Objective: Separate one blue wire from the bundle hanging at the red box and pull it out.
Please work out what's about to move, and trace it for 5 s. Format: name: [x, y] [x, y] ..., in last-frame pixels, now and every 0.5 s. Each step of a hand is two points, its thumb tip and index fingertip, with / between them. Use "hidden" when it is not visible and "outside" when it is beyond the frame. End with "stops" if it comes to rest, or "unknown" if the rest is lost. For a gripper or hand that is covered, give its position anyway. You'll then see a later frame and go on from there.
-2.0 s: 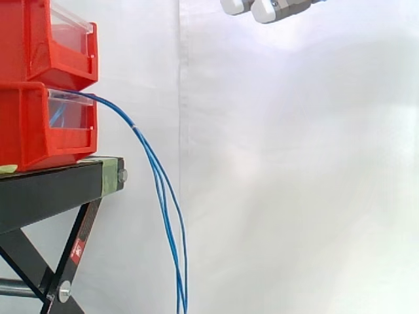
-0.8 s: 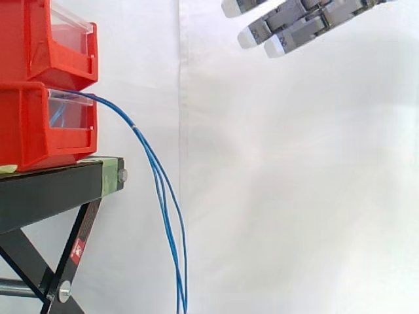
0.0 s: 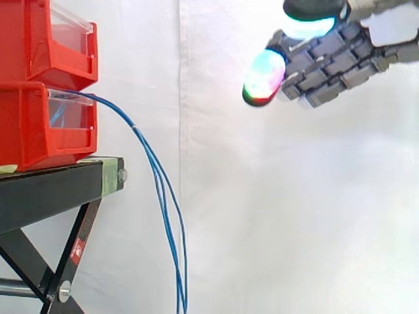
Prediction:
single blue wire: [161, 170] [161, 170] [161, 170] [161, 170] [161, 170] [161, 170] [161, 170] [161, 170] [161, 170] [163, 169] [169, 164]
taped blue wire bundle: [156, 171] [156, 171] [156, 171] [156, 171] [156, 171] [156, 171] [156, 171] [156, 171] [156, 171] [159, 170] [167, 165]
five-fingered robot hand: [291, 26]/[256, 93] [270, 98]/[243, 146] [219, 100]/[197, 146] [168, 103]/[151, 145] [141, 135]/[130, 177] [121, 147]/[102, 198] [123, 128]/[94, 192] [133, 115]/[101, 183] [144, 106]/[112, 174] [148, 97]/[120, 162] [138, 89]/[120, 144]

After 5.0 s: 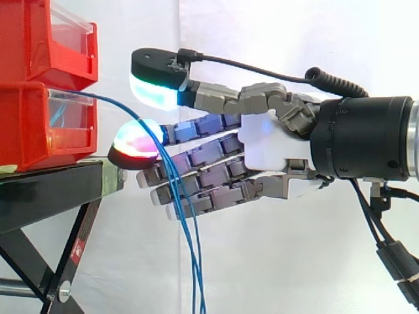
single blue wire: [169, 164] [181, 158] [175, 154] [176, 154] [176, 154] [174, 153] [172, 152] [169, 153] [162, 162] [166, 170] [174, 171]
taped blue wire bundle: [168, 165] [180, 158] [175, 155] [175, 155] [176, 156] [175, 155] [173, 154] [171, 156] [164, 164] [167, 173] [178, 176]
five-fingered robot hand: [137, 88]/[120, 143] [130, 85]/[118, 124] [125, 84]/[111, 116] [123, 83]/[109, 115] [124, 81]/[109, 115] [126, 79]/[108, 114] [125, 79]/[108, 113] [124, 82]/[106, 114] [122, 101]/[104, 131] [125, 119]/[107, 147] [127, 123]/[109, 152]

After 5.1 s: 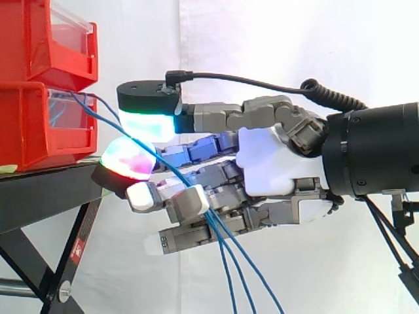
single blue wire: [175, 171] [189, 157] [215, 128] [225, 122] [226, 123] [226, 124] [224, 124] [227, 126] [229, 126] [228, 125] [227, 123]
taped blue wire bundle: [180, 176] [193, 161] [219, 132] [230, 127] stops
five-fingered robot hand: [127, 124]/[109, 152] [136, 104]/[119, 134] [153, 71]/[138, 101] [160, 68]/[147, 98] [160, 71]/[148, 99] [160, 72]/[148, 99] [160, 72]/[148, 99] [160, 74]/[148, 100] [160, 73]/[149, 100] [160, 70]/[149, 100] [162, 68]/[149, 100]

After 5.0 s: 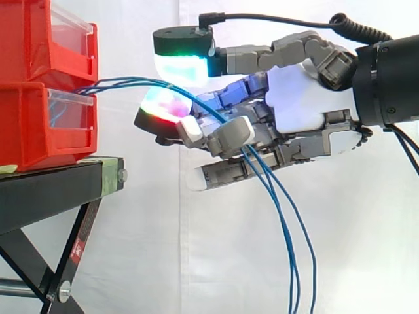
single blue wire: [227, 123] [224, 124] [222, 125] [224, 129] [225, 131] [225, 136] [224, 140] [222, 139] [223, 138] [223, 136] [221, 135]
taped blue wire bundle: [232, 128] [229, 128] [226, 129] [231, 133] [232, 135] [232, 141] [230, 145] [226, 144] stops
five-fingered robot hand: [162, 68]/[149, 100] [161, 69]/[148, 100] [161, 71]/[147, 100] [161, 82]/[147, 97] [161, 88]/[147, 96] [162, 88]/[149, 104] [164, 96]/[153, 118] [166, 103]/[157, 125] [166, 97]/[158, 124] [167, 100]/[158, 119] [170, 114]/[156, 118]

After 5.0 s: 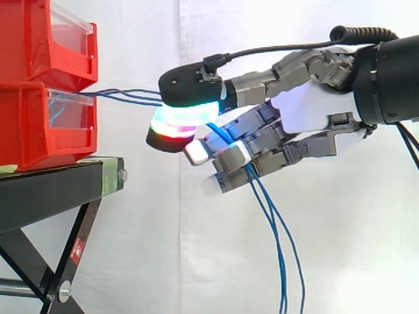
single blue wire: [221, 135] [221, 135] [224, 136] [223, 137] [221, 137] [220, 135] [218, 134] [219, 132] [221, 128] stops
taped blue wire bundle: [227, 141] [227, 140] [231, 143] [228, 143] [228, 144] [230, 144] [233, 145] [233, 146] [235, 143] [233, 141] [193, 167]
five-fingered robot hand: [170, 114]/[156, 118] [167, 96]/[156, 118] [167, 97]/[157, 119] [167, 102]/[156, 119] [167, 105]/[156, 118] [167, 104]/[158, 116] [166, 103]/[161, 114] [167, 105]/[161, 113] [169, 79]/[166, 108] stops

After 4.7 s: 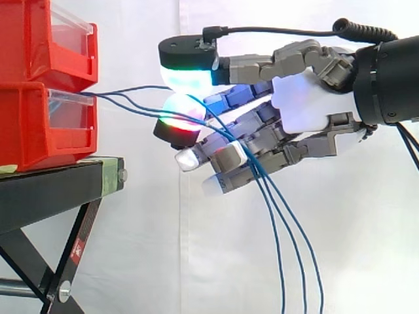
single blue wire: [224, 127] [220, 125] [214, 130] [211, 136] [207, 138] stops
taped blue wire bundle: [236, 143] [165, 183] [123, 179] [107, 178] stops
five-fingered robot hand: [168, 79]/[168, 105] [166, 79]/[164, 107] [166, 86]/[163, 108] [167, 95]/[163, 114] [167, 102]/[163, 118] stops

